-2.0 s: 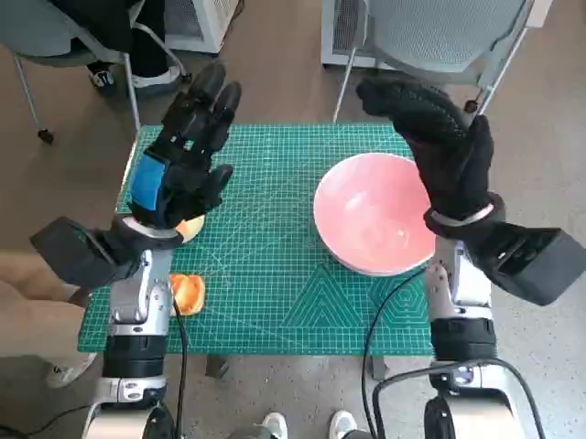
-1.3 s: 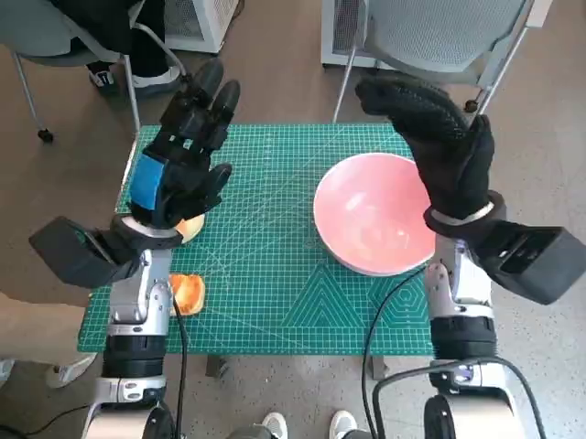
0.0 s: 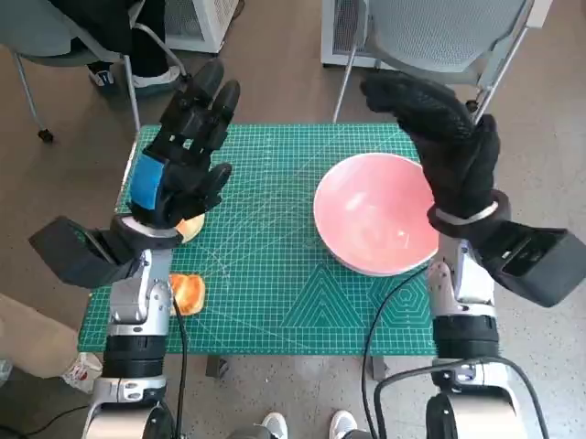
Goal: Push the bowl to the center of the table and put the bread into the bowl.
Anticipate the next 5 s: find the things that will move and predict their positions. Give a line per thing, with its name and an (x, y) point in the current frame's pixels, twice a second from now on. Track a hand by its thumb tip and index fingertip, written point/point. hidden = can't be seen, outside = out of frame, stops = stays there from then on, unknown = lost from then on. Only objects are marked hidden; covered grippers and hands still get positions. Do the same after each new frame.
pink bowl: (382, 214) (382, 214) (382, 214) (382, 214) (382, 214) (382, 214) (381, 215) (370, 217) (357, 222) (341, 226) (322, 229)
hand on the left: (226, 168)/(233, 85) (224, 168)/(231, 83) (226, 169)/(233, 83) (223, 170)/(229, 82) (220, 171)/(226, 82) (218, 172)/(223, 84) (219, 172)/(224, 86) (217, 172)/(222, 87) (214, 172)/(218, 88) (210, 173)/(213, 89) (205, 174)/(208, 91)
hand on the right: (488, 118)/(366, 86) (553, 95)/(453, 67) (545, 96)/(477, 92) (532, 117)/(476, 117) (519, 138)/(475, 141) (514, 151)/(472, 155) (496, 156)/(454, 157) (479, 155)/(438, 156) (461, 154)/(421, 155) (439, 149)/(401, 152) (416, 144)/(379, 148)

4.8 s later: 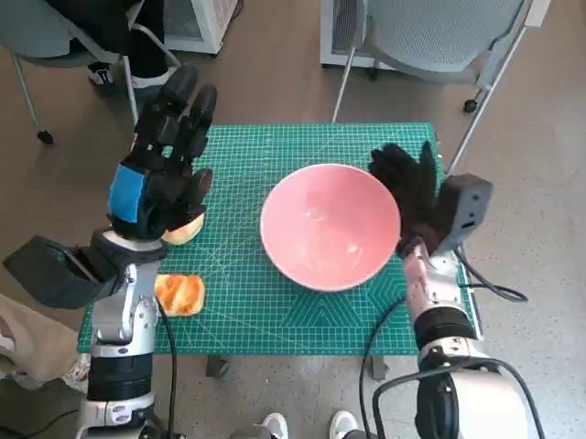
pink bowl: (331, 227) (309, 233) (298, 235) stops
hand on the left: (207, 174)/(210, 91) (202, 176)/(205, 91) (200, 177)/(201, 93) (196, 178)/(197, 90) (192, 179)/(193, 87) (187, 193)/(188, 95) (172, 254)/(179, 147) (157, 316)/(169, 199) (152, 336)/(177, 239) (153, 339)/(183, 259) (157, 331)/(180, 256)
hand on the right: (427, 145)/(389, 148) (401, 144)/(364, 148) (387, 140)/(351, 145) (412, 131)/(349, 124) (436, 122)/(348, 104) (457, 115)/(348, 87) (465, 113)/(352, 86) (473, 111)/(355, 86) (468, 118)/(355, 90) (464, 124)/(353, 93) (465, 123)/(353, 92)

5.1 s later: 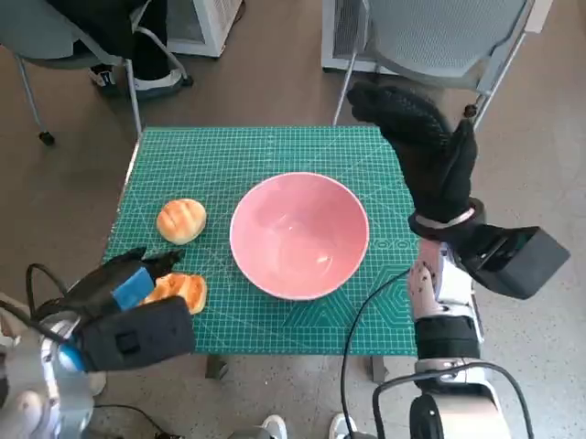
oblong bread loaf: (167, 294) (167, 294) (167, 294) (167, 294) (167, 292) (168, 289) (168, 294) (168, 288) (168, 235) (218, 186) (281, 190)
hand on the left: (157, 329)/(179, 255) (160, 327)/(179, 252) (164, 325)/(181, 251) (166, 322)/(183, 252) (168, 318)/(185, 256) (169, 313)/(188, 264) (169, 317)/(188, 269) (169, 311)/(189, 261) (166, 265)/(194, 203) (211, 219)/(242, 154) (266, 217)/(309, 165)

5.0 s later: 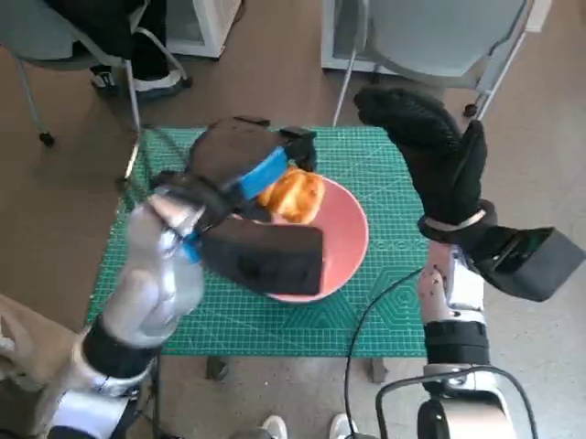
oblong bread loaf: (281, 190) (309, 196) (304, 236) (298, 248) stops
hand on the left: (266, 217)/(309, 165) (296, 219)/(335, 174) (289, 227)/(332, 153) (242, 229)/(283, 127) (181, 224)/(201, 112) (150, 221)/(164, 134) (158, 229)/(171, 155) (161, 230)/(177, 161) (168, 228)/(185, 165) (177, 227)/(193, 167) (181, 232)/(197, 174)

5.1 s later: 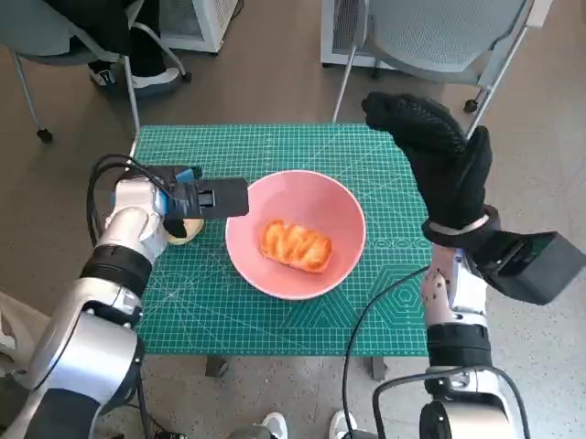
round bread bun: (180, 221) (180, 221) (180, 221) (183, 226) hidden hidden hidden hidden (188, 168) (224, 180) (283, 207)
hand on the left: (181, 233)/(198, 176) (179, 241)/(196, 184) (185, 246)/(199, 190) (188, 246)/(199, 192) (182, 240)/(197, 195) (175, 237)/(193, 190) (173, 222)/(199, 175) (171, 207)/(204, 160) (174, 196)/(214, 148) (209, 209)/(254, 158) (266, 235)/(314, 187)
hand on the right: (482, 130)/(368, 102) (488, 130)/(373, 101) (491, 129)/(374, 100) (497, 128)/(378, 99) (499, 128)/(379, 98) (497, 128)/(377, 99) (496, 128)/(376, 99) (495, 129)/(375, 99) (494, 129)/(374, 99) (491, 130)/(372, 100) (486, 132)/(367, 103)

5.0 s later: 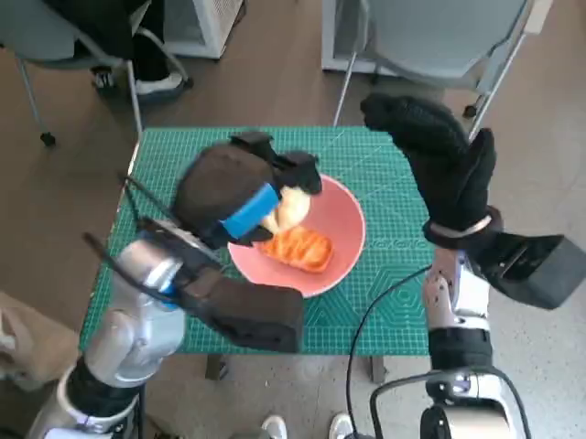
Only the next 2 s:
round bread bun: (283, 207) (299, 207) (303, 233) (293, 253) (287, 264)
hand on the left: (266, 235)/(314, 187) (284, 235)/(331, 191) (289, 243)/(340, 174) (273, 206)/(295, 111) (263, 183)/(268, 73)
hand on the right: (486, 132)/(367, 103) (489, 129)/(369, 100) (492, 130)/(370, 100) (495, 126)/(371, 95) (496, 124)/(372, 92)

